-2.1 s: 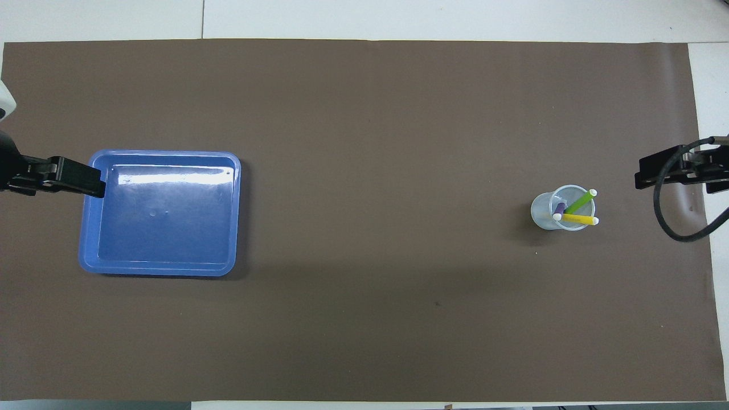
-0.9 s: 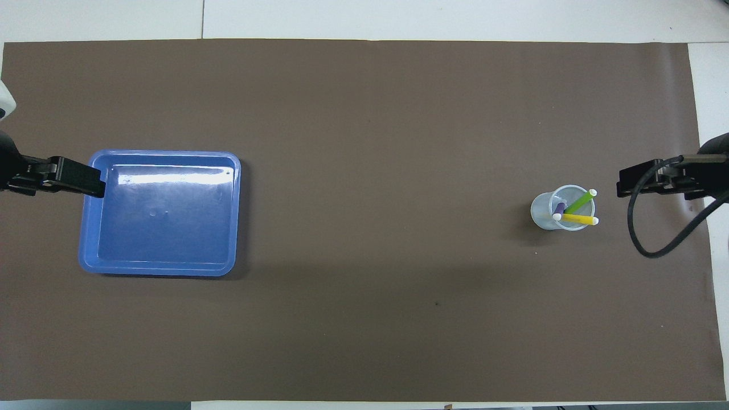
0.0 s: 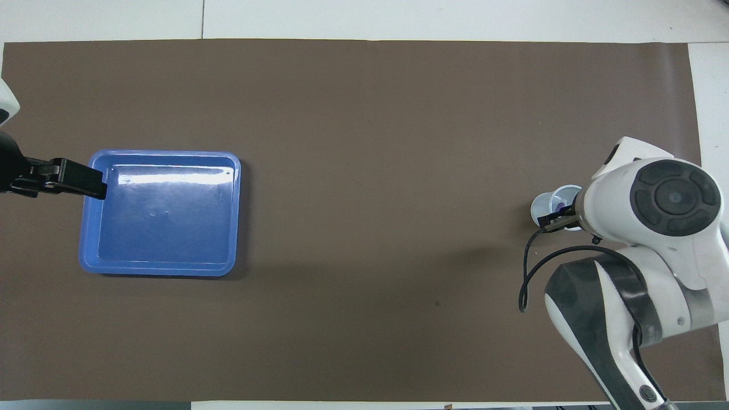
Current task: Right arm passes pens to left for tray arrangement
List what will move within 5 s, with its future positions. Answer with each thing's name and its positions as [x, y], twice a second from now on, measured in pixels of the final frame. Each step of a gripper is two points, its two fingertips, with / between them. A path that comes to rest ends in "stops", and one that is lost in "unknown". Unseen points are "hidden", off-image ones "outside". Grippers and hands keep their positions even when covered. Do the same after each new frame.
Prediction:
purple pen: [559, 210] hidden hidden hidden hidden hidden hidden [603, 204] [580, 203] [519, 201] [457, 180]
robot's left gripper: [99, 190]/[33, 189] [101, 194]/[37, 192] [114, 195]/[52, 194] [144, 208]/[89, 208] [178, 216]/[132, 220] [217, 221]/[183, 231] [235, 220]/[212, 240] [246, 220]/[233, 245] [250, 218]/[242, 247] [253, 209]/[250, 243] [289, 196]/[291, 238]
robot's right gripper: [607, 203]/[556, 218] [589, 207]/[544, 226] [587, 205]/[544, 225] [582, 206]/[547, 223] [570, 210]/[557, 216] [573, 206]/[565, 210] [595, 202]/[586, 206] [625, 206]/[614, 209] [599, 205]/[589, 206] [543, 205]/[536, 202] [495, 190]/[490, 185]

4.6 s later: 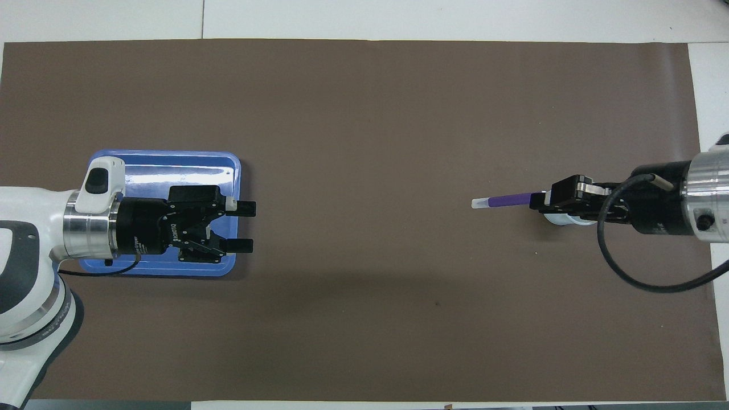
purple pen: [507, 200] [447, 176] [405, 162] [382, 165] [365, 172] [357, 173] stops
robot's left gripper: [256, 208]/[254, 243] [299, 193]/[302, 237] [323, 171]/[337, 222] [335, 163]/[351, 215] [357, 154]/[365, 202] [357, 152]/[365, 195] [353, 149]/[361, 186] [356, 155]/[362, 179] [358, 162]/[362, 179] stops
robot's right gripper: [534, 204]/[527, 200] [485, 187]/[480, 181] [431, 173]/[428, 165] [421, 176]/[418, 168] [390, 184]/[386, 177] [390, 184]/[386, 177] [390, 184]/[386, 177] [391, 188]/[387, 180] [391, 188]/[387, 181] [391, 189]/[387, 182] [402, 198]/[389, 178]

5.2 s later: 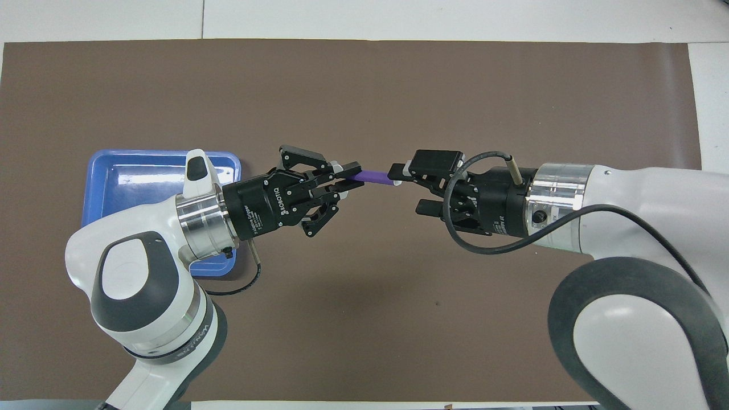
purple pen: [359, 175] [350, 188] [318, 208] [255, 225] [215, 220] [181, 210] [187, 217] [192, 217] stops
robot's left gripper: [357, 165]/[360, 175] [352, 170]/[353, 180] [317, 199]/[314, 207] [253, 214]/[246, 218] [195, 205]/[187, 205] [183, 205]/[175, 205] [189, 214]/[182, 214] [197, 215]/[183, 216] [206, 209]/[168, 210] [199, 186]/[154, 190] [182, 183]/[130, 189]
robot's right gripper: [415, 204]/[392, 173] [451, 195]/[417, 166] [504, 177]/[463, 155] [548, 168]/[504, 153] [608, 168]/[556, 158] [669, 165]/[610, 159] [673, 166]/[613, 165] [661, 179]/[608, 180] [643, 207]/[597, 209] [631, 214]/[589, 218] [618, 215]/[583, 218]

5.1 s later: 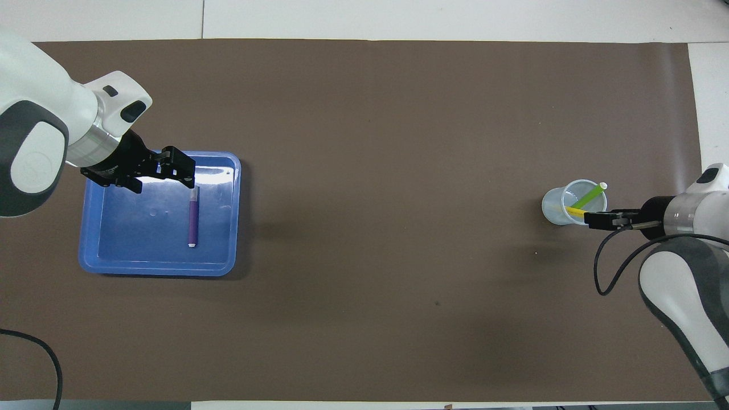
yellow pen: [581, 213] [581, 213] [580, 206] [581, 204] [592, 208] [590, 215] [509, 189] [433, 182] [377, 181] [369, 187] [359, 210]
green pen: [585, 199] [586, 199] [587, 201] [585, 199] [569, 197] [569, 197] hidden hidden hidden hidden hidden
robot's left gripper: [180, 184]/[128, 190] [192, 182]/[142, 197] [200, 187]/[152, 203] [199, 183]/[154, 203] [204, 182]/[172, 212] [223, 174]/[204, 218] [247, 178]/[238, 227] [310, 181]/[302, 232] [364, 188]/[362, 241] [359, 182]/[364, 231] [352, 175]/[358, 221]
robot's right gripper: [616, 215]/[582, 218] [603, 217]/[585, 218] [595, 216]/[588, 216] [600, 212]/[592, 212] [621, 218]/[613, 217] [620, 224]/[613, 223] [533, 200]/[528, 197] [449, 196]/[444, 193] [403, 193]/[397, 190] [392, 210]/[386, 207] [391, 220]/[384, 218]

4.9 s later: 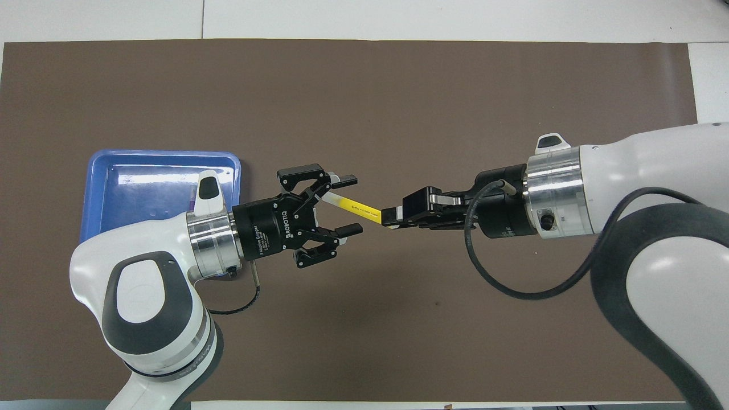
yellow pen: [359, 210] [359, 210] [359, 210] [360, 210] [361, 210] [354, 210] [310, 213] [237, 222] [191, 217] [144, 212] [149, 212]
robot's left gripper: [352, 177]/[358, 222] [354, 176]/[359, 218] [354, 180]/[358, 212] [357, 192]/[358, 206] [357, 195]/[358, 205] [356, 195]/[357, 205] [311, 201]/[310, 209] [216, 205]/[210, 211] [151, 207]/[143, 208] [147, 202]/[139, 202] [152, 203]/[145, 204]
robot's right gripper: [391, 220]/[384, 218] [391, 220]/[385, 218] [391, 220]/[385, 218] [391, 220]/[385, 218] [391, 220]/[385, 218] [409, 221]/[381, 213] [468, 199]/[426, 195] [562, 165]/[514, 162] [668, 152]/[612, 147] outside/[678, 142] [721, 157]/[659, 150]

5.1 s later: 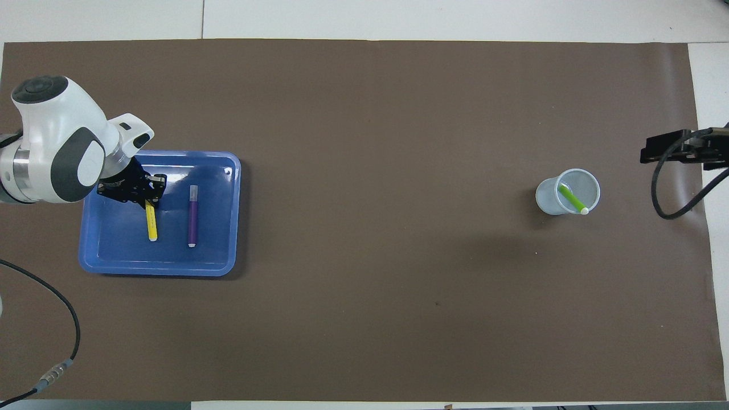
green pen: [569, 197] [569, 197] [569, 197] [569, 197] [569, 197] [569, 197] [569, 197] [589, 199] [580, 203] [525, 200] [439, 187]
robot's left gripper: [153, 203]/[146, 204] [164, 196]/[133, 200] [165, 141]/[126, 160] [172, 116]/[146, 158] [181, 129]/[157, 172] [182, 131]/[157, 173] [182, 131]/[157, 173] [182, 130]/[157, 173] [185, 122]/[163, 169] [196, 110]/[182, 166] [296, 127]/[284, 184]
robot's right gripper: [711, 161]/[650, 154] [644, 190]/[597, 191] [618, 196]/[576, 199] [601, 197]/[564, 201] [593, 200]/[565, 203] [591, 203]/[565, 205] [581, 204]/[574, 204] [603, 204]/[595, 205] [610, 217]/[602, 217] [554, 202]/[549, 201] [468, 198]/[464, 196]

